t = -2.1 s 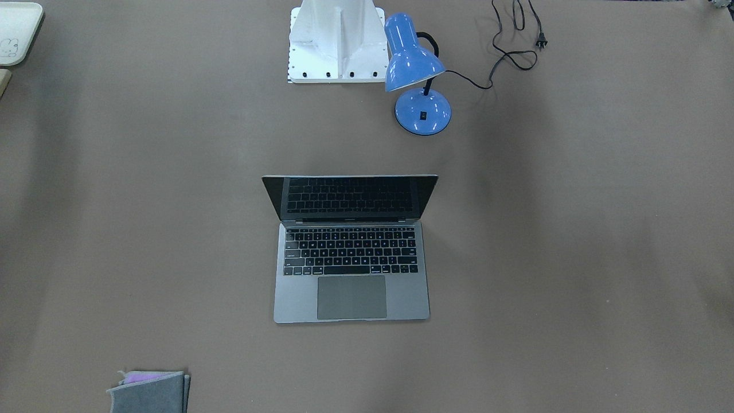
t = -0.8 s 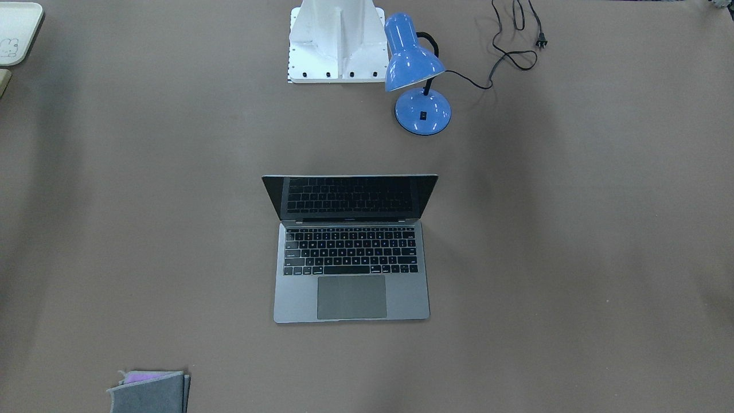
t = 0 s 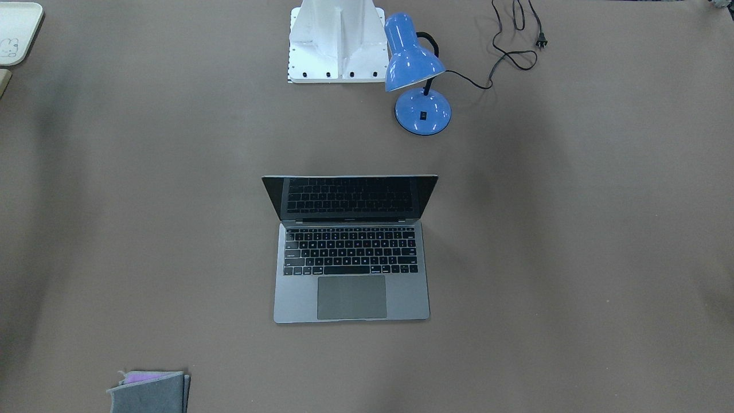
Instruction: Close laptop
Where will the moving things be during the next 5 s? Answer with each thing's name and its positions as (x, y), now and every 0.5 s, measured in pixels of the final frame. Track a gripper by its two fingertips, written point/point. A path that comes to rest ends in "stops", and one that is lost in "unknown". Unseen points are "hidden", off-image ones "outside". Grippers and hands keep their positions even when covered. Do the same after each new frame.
robot's left gripper: outside outside (699, 149)/(659, 124) (601, 161)/(560, 142) (544, 166)/(498, 155) (493, 157)/(445, 152) (454, 150)/(413, 148) (428, 154)/(423, 154) (423, 158)/(423, 158) (419, 169)/(419, 169) (419, 186)/(419, 186)
robot's right gripper: outside outside (76, 122)/(27, 145) (155, 127)/(105, 141) (223, 121)/(172, 127) (264, 122)/(219, 122) (284, 127)/(254, 125) (285, 130)/(285, 130) (298, 158)/(298, 158) (299, 173)/(299, 173) (301, 195)/(301, 195)

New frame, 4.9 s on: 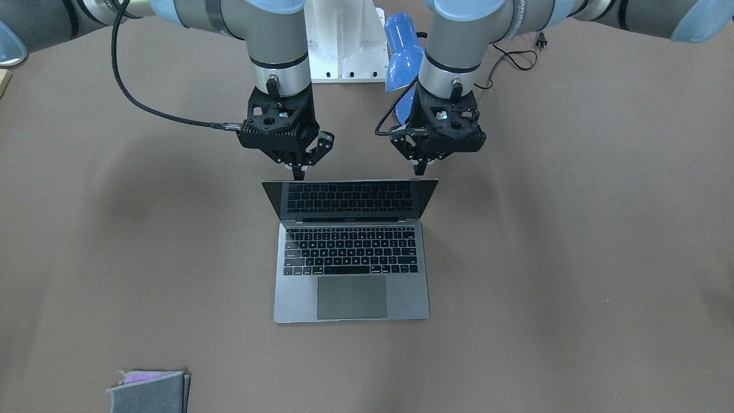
silver laptop: (351, 251) (351, 258) (351, 264) (351, 270) stops
robot's left gripper: (418, 181)/(418, 181) (416, 198)/(416, 198) (410, 224)/(410, 224) (406, 259)/(406, 259) (412, 283)/(412, 283) (420, 303)/(420, 303) (426, 310)/(426, 310) (425, 311)/(425, 311) (421, 307)/(421, 307) (416, 306)/(416, 306) (415, 282)/(407, 282)
robot's right gripper: (301, 190)/(301, 190) (303, 208)/(303, 208) (303, 233)/(303, 233) (301, 257)/(301, 257) (305, 277)/(305, 277) (311, 292)/(311, 292) (307, 300)/(307, 300) (306, 300)/(306, 300) (308, 297)/(308, 297) (306, 300)/(305, 300) (299, 300)/(282, 300)

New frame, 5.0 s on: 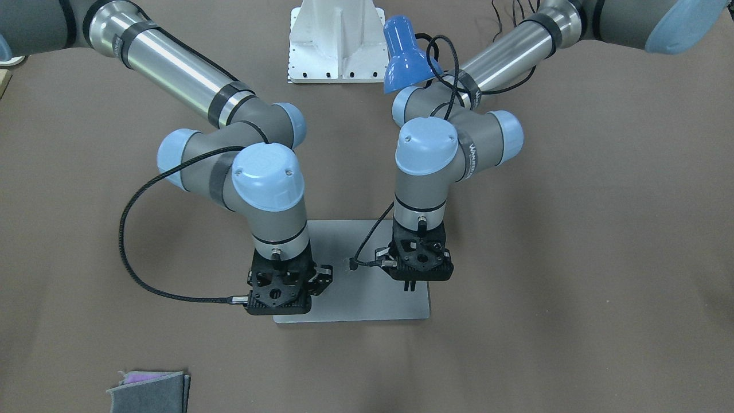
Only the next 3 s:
robot's left gripper: (415, 282)/(407, 282) (481, 216)/(439, 213) (590, 174)/(535, 167) (732, 149)/(674, 140) outside outside outside
robot's right gripper: (299, 300)/(282, 300) (227, 257)/(174, 265) (106, 203)/(44, 214) outside outside outside outside

